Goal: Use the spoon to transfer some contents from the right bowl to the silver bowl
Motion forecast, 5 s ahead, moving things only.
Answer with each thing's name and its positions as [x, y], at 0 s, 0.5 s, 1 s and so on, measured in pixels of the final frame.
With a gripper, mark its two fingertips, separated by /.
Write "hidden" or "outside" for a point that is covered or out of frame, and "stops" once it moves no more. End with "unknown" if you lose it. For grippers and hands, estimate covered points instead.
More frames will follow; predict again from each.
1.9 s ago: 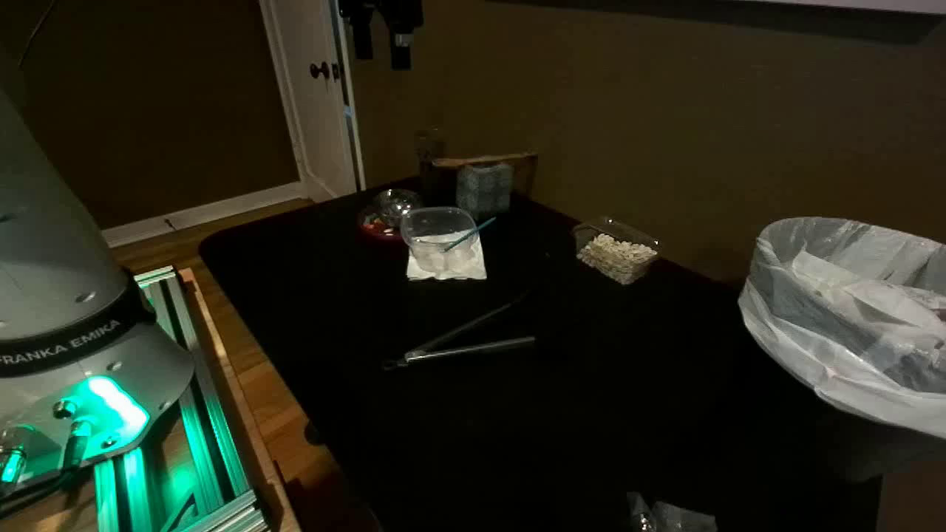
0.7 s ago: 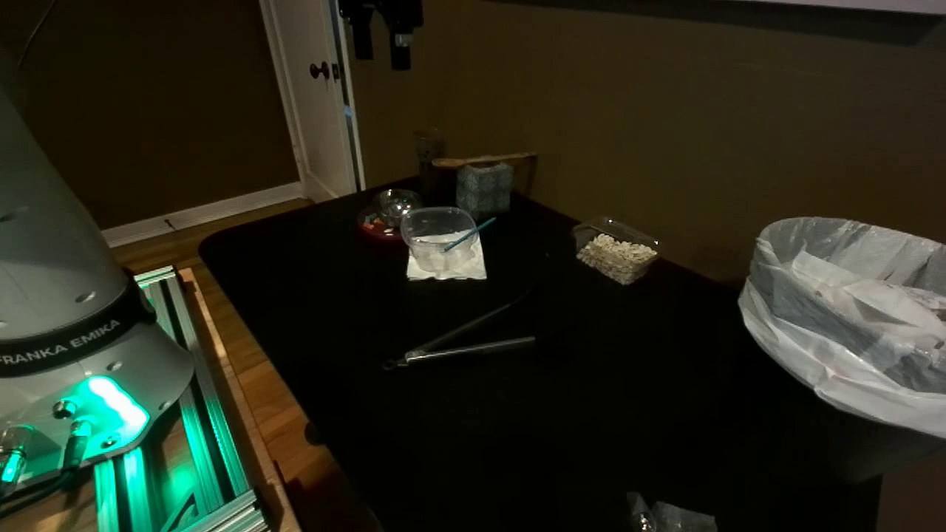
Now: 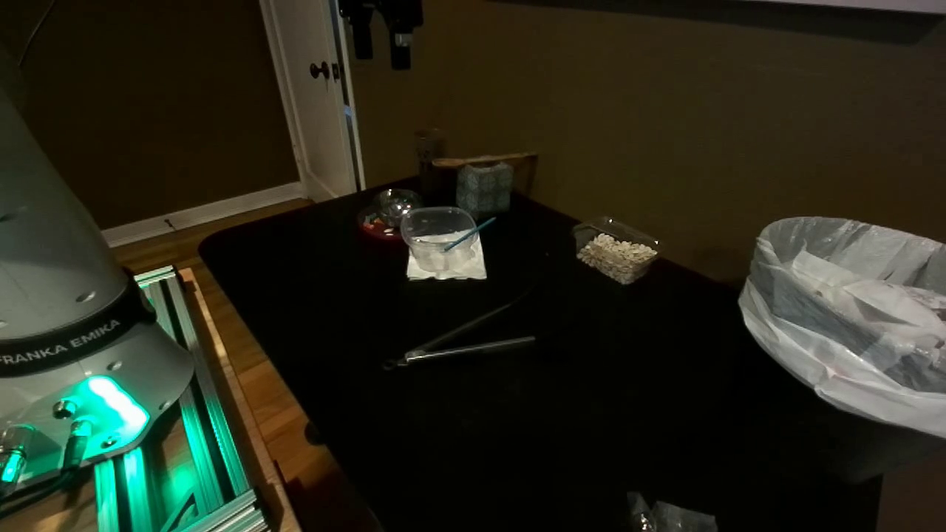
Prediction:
gripper: [403, 68]/[368, 60] [403, 68]/[368, 60] [403, 68]/[368, 60] [403, 68]/[368, 60] [403, 68]/[368, 60] [417, 79]/[388, 70] [427, 142]/[394, 132] [426, 158]/[388, 146] [426, 180]/[383, 171] [433, 200]/[394, 193] [452, 194]/[414, 188]

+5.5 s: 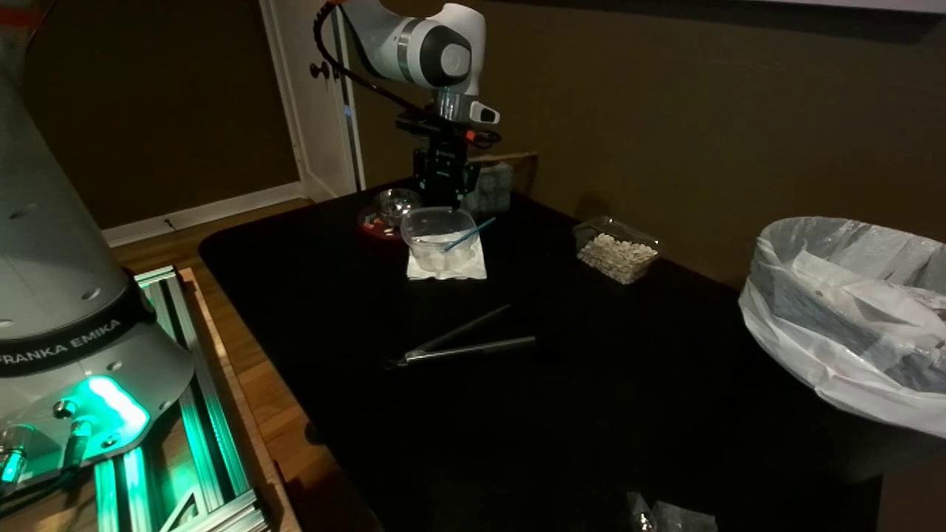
small metal spoon: [432, 244] [432, 244] [432, 244] [432, 244] [432, 244] [434, 242] [438, 241] [453, 221] [468, 202] [483, 182] [494, 166]
blue straw: [470, 235] [470, 235] [470, 235] [470, 235] [470, 235] [485, 261] [503, 291] [510, 296] [517, 301] [523, 306] [523, 306]
gripper: [457, 207]/[429, 199] [461, 217]/[430, 205] [460, 224]/[426, 210] [457, 238]/[424, 224] [456, 240]/[428, 228] [452, 250]/[428, 239] [435, 253]/[431, 251] [436, 246]/[435, 245] [460, 217]/[459, 216] [478, 193]/[477, 192] [478, 183]/[477, 182]

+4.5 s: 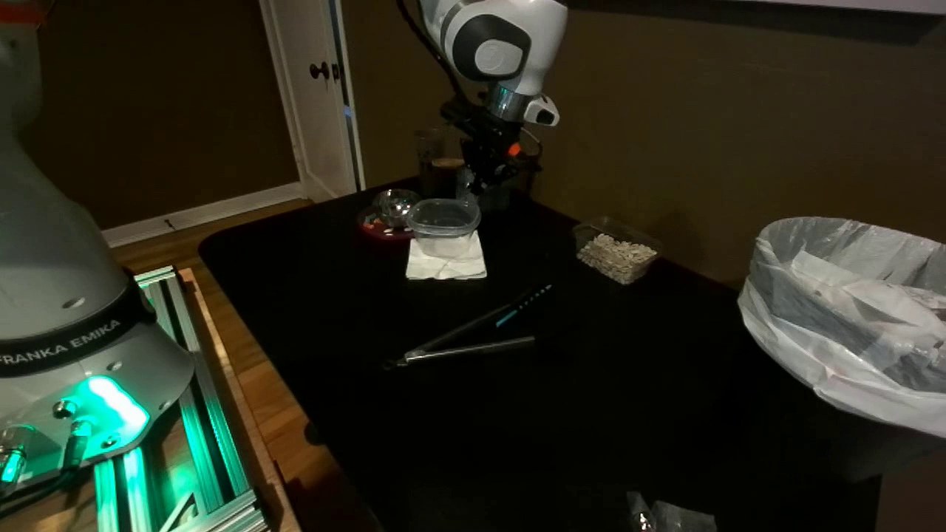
small metal spoon: [482, 183] [493, 167] [504, 150] [538, 122] [557, 121] [559, 128] [567, 167] [570, 193] [597, 212] [614, 228] [617, 237]
gripper: [478, 193]/[477, 192] [479, 185]/[478, 184] [488, 162]/[487, 161] [527, 131]/[526, 129] [545, 132]/[544, 131] [543, 135]/[542, 134] [554, 175]/[554, 174] [555, 199]/[553, 198] [588, 212]/[586, 211] [600, 241]/[598, 240] [615, 241]/[614, 241]

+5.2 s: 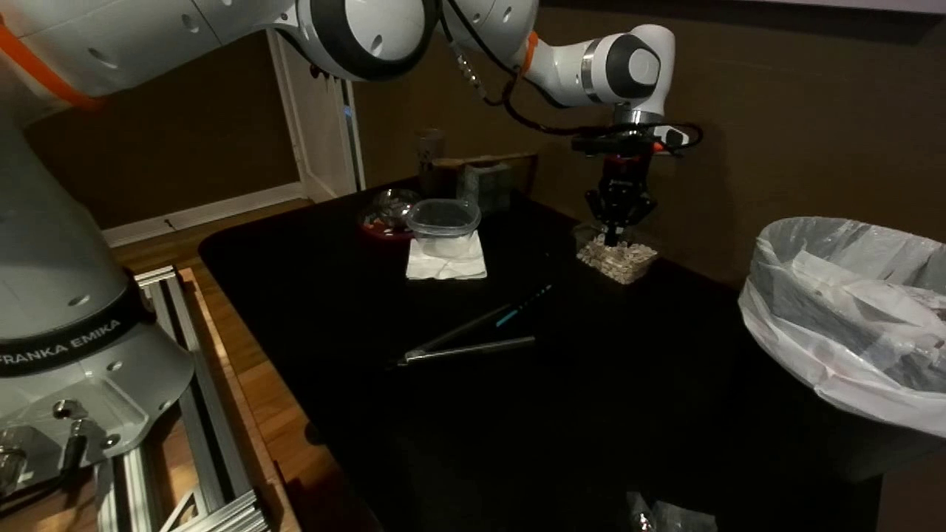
small metal spoon: [618, 241] [610, 248] [603, 256] [587, 254] [577, 246] [590, 248] [597, 255] [598, 260] [601, 265] [596, 277] [581, 286]
clear container of beans: [616, 253] [614, 255] [612, 257] [603, 263] [592, 270] [590, 270] [590, 270] [590, 270] [590, 270] [590, 273] [579, 275]
gripper: [614, 245]/[612, 245] [611, 245]/[609, 245] [607, 257]/[605, 257] [582, 260]/[580, 260] [565, 252]/[563, 251] [597, 239]/[595, 239] [597, 259]/[595, 259] [599, 261]/[597, 261] [607, 260]/[605, 260] [601, 278]/[599, 278] [589, 288]/[587, 288]

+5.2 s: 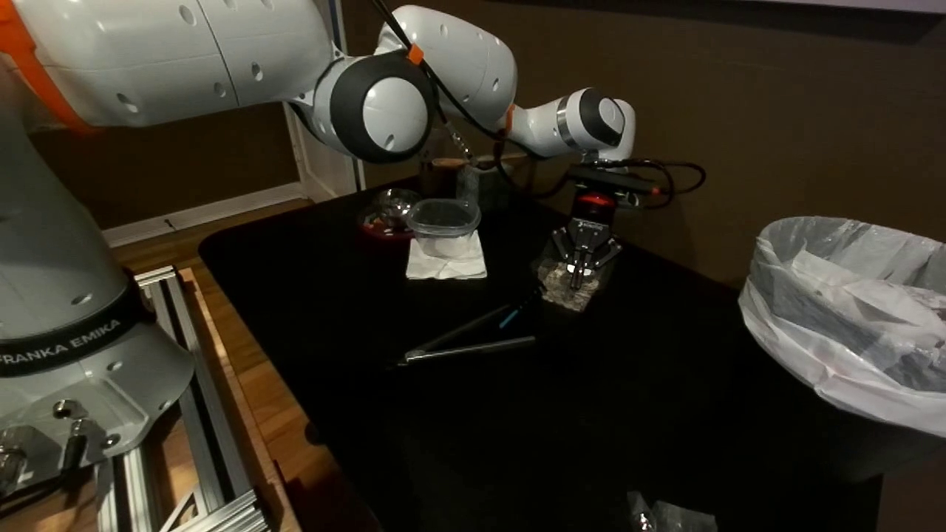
small metal spoon: [573, 287] [558, 284] [542, 281] [529, 281] [514, 280] [495, 276] [489, 272] [480, 267] [474, 263] [475, 255] [475, 240]
blue straw: [522, 307] [515, 307] [509, 306] [500, 305] [489, 303] [479, 301] [475, 301] [468, 301] stops
clear container of beans: [572, 275] [561, 273] [550, 272] [542, 271] [531, 270] [522, 270] [516, 269] [505, 266] stops
metal tongs: [477, 335] [474, 340] [471, 345] [470, 349] [468, 355] stops
gripper: [578, 288]/[576, 287] [558, 285]/[556, 285] [545, 281]/[543, 280] [534, 284]/[532, 283] [518, 282]/[516, 281] [500, 275]/[499, 274] [495, 274]/[493, 273] [485, 273]/[484, 272] [478, 275]/[476, 273] [479, 271]/[477, 269] [483, 258]/[482, 256]

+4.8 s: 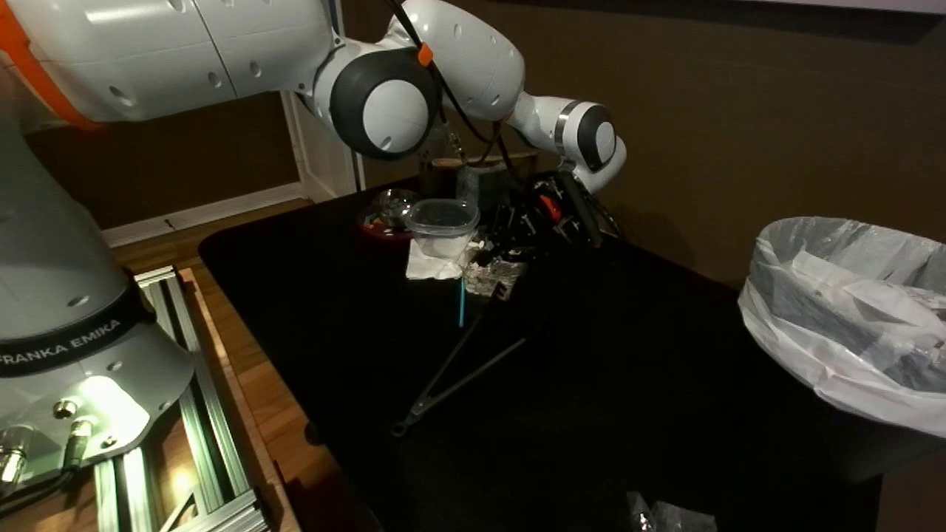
small metal spoon: [477, 248] [471, 228] [464, 207] [453, 207] [451, 213] [427, 210] [418, 205] [414, 204] [410, 206] stops
gripper: [482, 264]/[481, 262] [482, 248]/[481, 246] [469, 227]/[468, 225] [463, 226]/[462, 224] [459, 230]/[457, 229] [427, 226]/[427, 225] [417, 221]/[416, 220] [415, 221]/[414, 219] [411, 220]/[409, 219] [419, 222]/[418, 222] [419, 231]/[418, 230]

